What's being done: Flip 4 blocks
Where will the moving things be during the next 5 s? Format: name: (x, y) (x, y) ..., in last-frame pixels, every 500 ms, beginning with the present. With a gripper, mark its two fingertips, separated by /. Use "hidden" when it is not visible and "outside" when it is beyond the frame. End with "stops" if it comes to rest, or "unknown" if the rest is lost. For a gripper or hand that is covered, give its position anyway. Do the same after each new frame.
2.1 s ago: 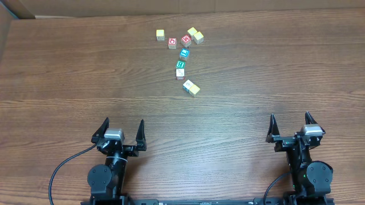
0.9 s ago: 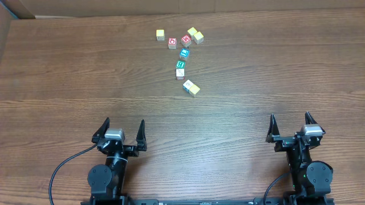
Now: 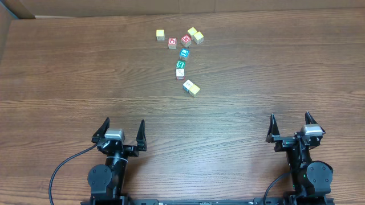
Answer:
robot's left gripper: (111, 119)/(141, 121) (111, 119)/(141, 121) (111, 119)/(141, 121) (110, 124)/(141, 127) (104, 90)/(138, 91) (128, 47)/(139, 44) (165, 60)/(180, 58) (174, 74)/(191, 74) (174, 71)/(186, 70) (175, 74)/(183, 73) (176, 74)/(182, 73)

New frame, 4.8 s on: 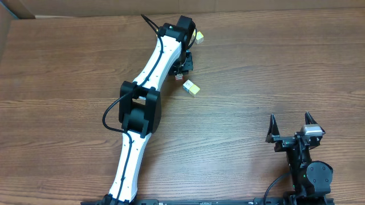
robot's left gripper: (177, 74)/(182, 73) (176, 73)/(181, 73) (150, 61)/(178, 58) (162, 67)/(179, 66) (166, 75)/(183, 75) (167, 74)/(185, 73) (167, 74)/(185, 73) (167, 74)/(185, 74) (171, 72)/(185, 71) (172, 76)/(183, 75) (174, 74)/(180, 74)

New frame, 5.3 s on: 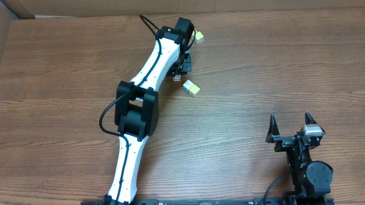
white block with red letter I: (177, 76) (177, 76) (174, 74) (170, 80) (182, 102) (185, 111) (173, 105) hidden hidden hidden hidden
robot's left gripper: (174, 74)/(180, 73) (174, 74)/(180, 73) (174, 76)/(176, 76) (164, 71)/(167, 71) (185, 97)/(189, 97) (187, 115)/(196, 115) (175, 101)/(186, 100) (165, 91)/(165, 91) (168, 101)/(168, 101) (171, 115)/(171, 115) (168, 106)/(181, 106)

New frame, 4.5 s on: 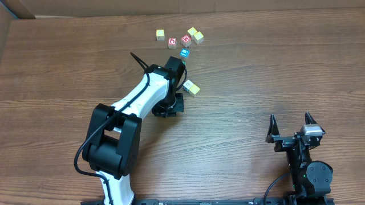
white block with red letter I: hidden hidden (177, 108) (177, 109) (180, 115) (184, 122) (184, 118) stops
robot's left gripper: (171, 115)/(171, 115) (168, 106)/(181, 106) (174, 104)/(184, 105) (174, 107)/(180, 107) (177, 118)/(181, 118) (181, 122)/(185, 122) (182, 118)/(188, 117) (177, 118)/(188, 117) (148, 72)/(163, 68) (133, 65)/(157, 57) (160, 55)/(182, 53)

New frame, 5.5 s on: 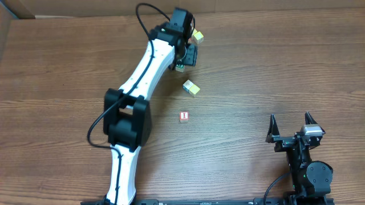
green letter block: (180, 66) hidden hidden hidden (164, 63) (162, 89) (161, 116) (165, 118) (166, 119) (170, 124) hidden
robot's left gripper: (175, 58)/(192, 60) (175, 64)/(185, 65) (178, 67)/(182, 67) (175, 66)/(178, 67) (162, 62)/(166, 62) (152, 85)/(157, 84) (159, 116)/(162, 116) (163, 119)/(166, 118) (161, 118)/(169, 116) (162, 118)/(164, 118) (168, 134)/(169, 134)

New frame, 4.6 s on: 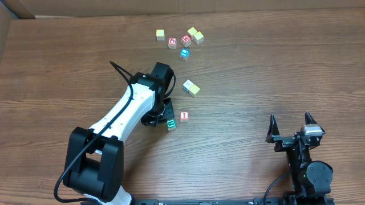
green letter block: (171, 125) hidden hidden hidden hidden hidden (173, 118) stops
robot's left gripper: (161, 122)/(161, 122) (169, 135)/(169, 135) (172, 127)/(172, 127) (169, 122)/(169, 122) (165, 126)/(165, 126) (169, 127)/(169, 127) (161, 119)/(161, 119) (161, 121)/(161, 121) (165, 121)/(165, 121) (167, 119)/(167, 119) (168, 117)/(168, 117)

